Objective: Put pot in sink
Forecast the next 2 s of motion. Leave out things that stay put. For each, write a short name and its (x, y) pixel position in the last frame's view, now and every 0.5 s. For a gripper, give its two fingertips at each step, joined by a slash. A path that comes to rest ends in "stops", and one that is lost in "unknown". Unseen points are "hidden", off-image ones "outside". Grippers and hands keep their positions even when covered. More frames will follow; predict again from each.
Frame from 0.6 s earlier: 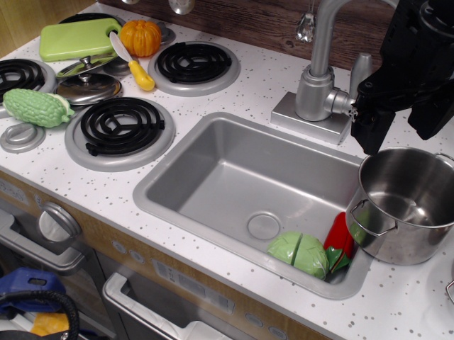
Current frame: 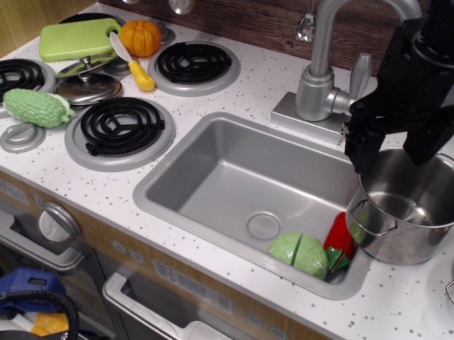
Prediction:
stainless steel pot: (404, 205) (403, 205) (395, 201) (362, 181) (311, 144)
black robot gripper: (362, 173)/(418, 164) (336, 190)/(392, 189) (328, 198)/(363, 193) (313, 174)/(328, 169) (264, 132)/(279, 130)

